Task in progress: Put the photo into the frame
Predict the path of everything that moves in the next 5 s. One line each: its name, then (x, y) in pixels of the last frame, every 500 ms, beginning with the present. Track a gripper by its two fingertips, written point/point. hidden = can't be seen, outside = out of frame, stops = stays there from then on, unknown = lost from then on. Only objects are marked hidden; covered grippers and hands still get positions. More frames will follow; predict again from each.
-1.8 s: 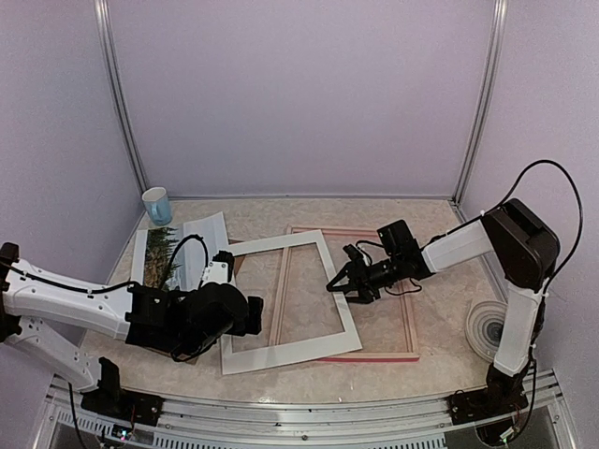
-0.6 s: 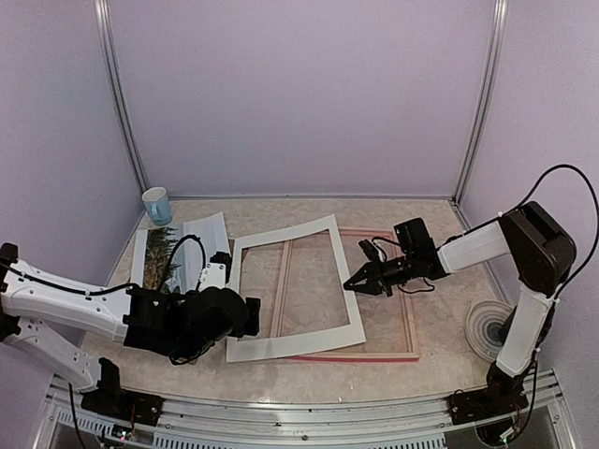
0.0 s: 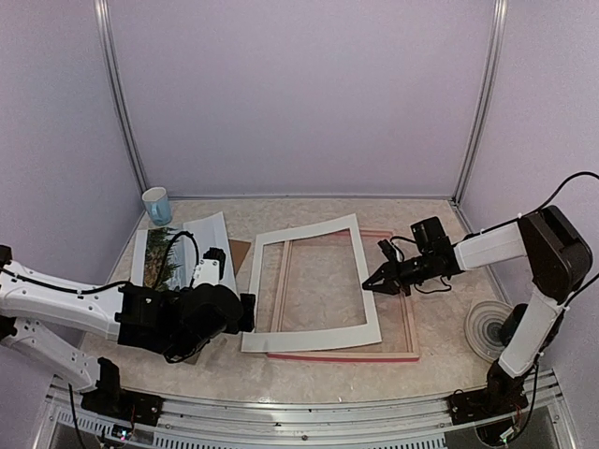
white mat border: (310, 284) (321, 284) (332, 284) (342, 284) (345, 284) (348, 283) (346, 284) stops
robot's left gripper: (211, 294)/(254, 298) (203, 287)/(245, 289) (199, 286)/(242, 289) (196, 287)/(239, 291) (197, 286)/(239, 290) (200, 287)/(242, 291) (200, 288)/(242, 292) (200, 289)/(242, 293) (201, 290)/(242, 294) (202, 293)/(244, 297) (207, 293)/(249, 297)
robot's right gripper: (365, 286)/(365, 286) (381, 291)/(381, 291) (391, 293)/(391, 293) (397, 294)/(397, 294) (403, 293)/(403, 293) (402, 290)/(402, 290) (399, 289)/(399, 289) (399, 290)/(401, 291) (400, 291)/(408, 294) (406, 282)/(418, 286) (405, 285)/(415, 288)

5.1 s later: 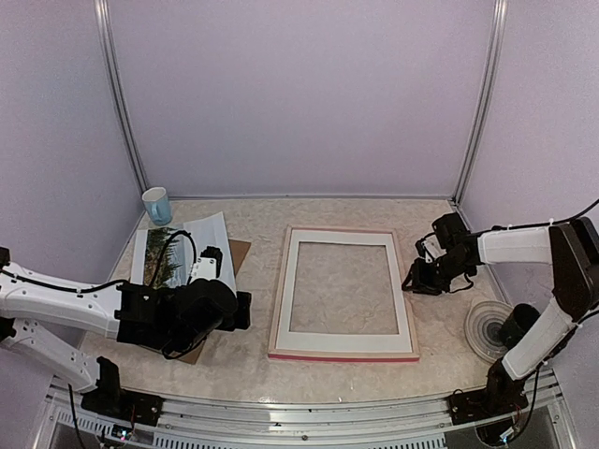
white mat border: (343, 287) (341, 286) (335, 283) (327, 274) stops
pink wooden picture frame: (343, 289) (340, 288) (335, 285) (327, 276) stops
robot's left gripper: (208, 293)/(249, 296) (211, 291)/(253, 294) (213, 291)/(255, 294) (202, 290)/(244, 294) (207, 296)/(246, 305) (216, 292)/(251, 300) (212, 296)/(242, 304) (215, 297)/(239, 304) (221, 298)/(235, 302) (222, 297)/(246, 306) (217, 305)/(239, 315)
robot's right gripper: (403, 287)/(413, 290) (402, 290)/(406, 291) (395, 285)/(399, 287) (384, 275)/(388, 276) (384, 272)/(396, 275) (389, 262)/(408, 266) (391, 266)/(410, 270) stops

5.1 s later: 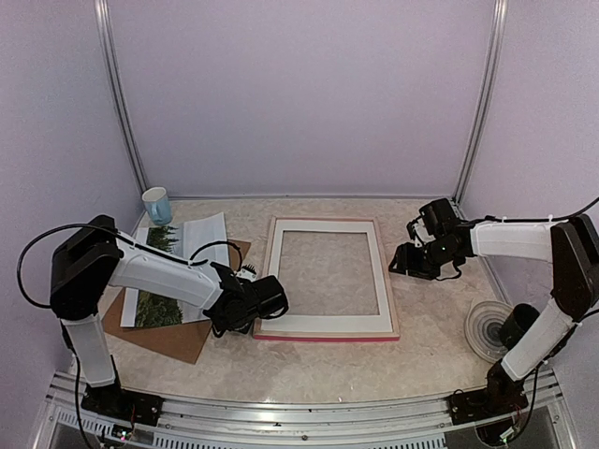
landscape photo with white back: (178, 270) (178, 270) (177, 270) (178, 270) (191, 266) (218, 260) (248, 254) (278, 247) (272, 235) (274, 265) (276, 279)
robot's left gripper: (217, 304)/(238, 315) (218, 305)/(233, 312) (220, 307)/(227, 311) (221, 305)/(222, 305) (228, 290)/(228, 290) (240, 277)/(241, 277) (262, 262)/(262, 262) (291, 233)/(292, 233) (265, 201)/(265, 201) (232, 275)/(234, 275) (220, 302)/(225, 300)
robot's right gripper: (390, 269)/(408, 273) (389, 268)/(407, 272) (389, 269)/(407, 273) (389, 269)/(407, 273) (389, 269)/(407, 273) (389, 269)/(407, 273) (389, 269)/(407, 273) (389, 268)/(407, 272) (389, 268)/(407, 272) (386, 267)/(404, 272) (360, 259)/(378, 265)

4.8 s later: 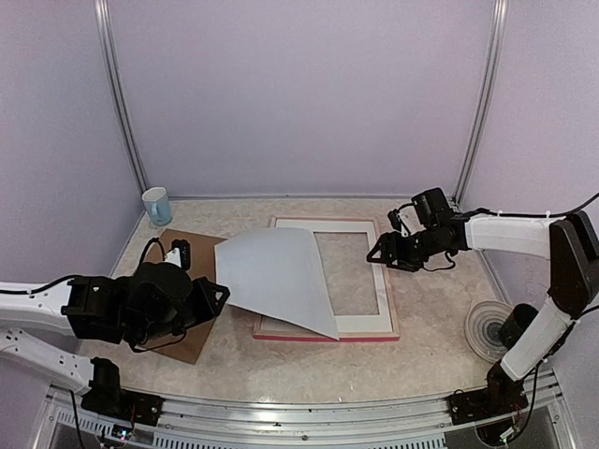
robot's left gripper: (224, 294)/(228, 292) (216, 318)/(224, 315) (205, 337)/(228, 331) (200, 321)/(227, 315) (210, 317)/(234, 313) (219, 320)/(241, 317) (222, 325)/(242, 322) (224, 326)/(243, 323) stops
robot's right gripper: (368, 259)/(386, 265) (346, 270)/(363, 277) (338, 280)/(355, 287) (333, 285)/(351, 292) (326, 288)/(344, 295) (321, 288)/(337, 296) (318, 287)/(332, 296) (317, 287)/(332, 297) (316, 288)/(327, 300) (312, 282)/(319, 290) (312, 286)/(316, 292)

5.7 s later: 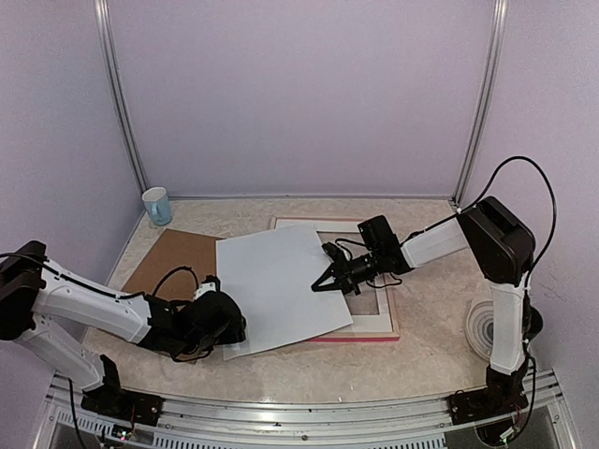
landscape photo with white back: (277, 286) (287, 281) (299, 275) (308, 273) (313, 271) (317, 271) (321, 272) stops
robot's left gripper: (219, 325)/(245, 322) (204, 314)/(235, 307) (199, 314)/(235, 305) stops
robot's right gripper: (314, 288)/(315, 289) (322, 286)/(322, 286) (335, 279)/(335, 279) (345, 281)/(346, 281) (350, 279)/(351, 280) (353, 277)/(355, 278) (358, 277)/(359, 278) (362, 281)/(364, 282) (364, 280)/(366, 282) (362, 277)/(372, 285) (363, 274)/(374, 282)

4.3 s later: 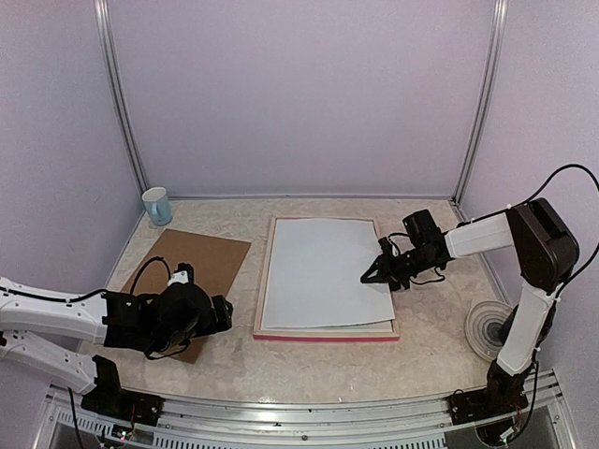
robot's left gripper: (195, 316)/(231, 307) (196, 315)/(231, 306) (196, 315)/(232, 306) (196, 316)/(231, 306) (196, 316)/(231, 306) (176, 306)/(211, 294) (147, 286)/(180, 271) (124, 281)/(152, 261) (113, 289)/(136, 265) (119, 288)/(140, 264) (122, 283)/(142, 258)
robot's right gripper: (363, 279)/(369, 284) (363, 279)/(373, 286) (356, 269)/(370, 276) (361, 274)/(378, 280) (367, 273)/(386, 277) (355, 268)/(376, 270) (331, 270)/(353, 268) (283, 277)/(308, 265) (261, 282)/(286, 267) (256, 293)/(279, 275) (254, 292)/(279, 275)

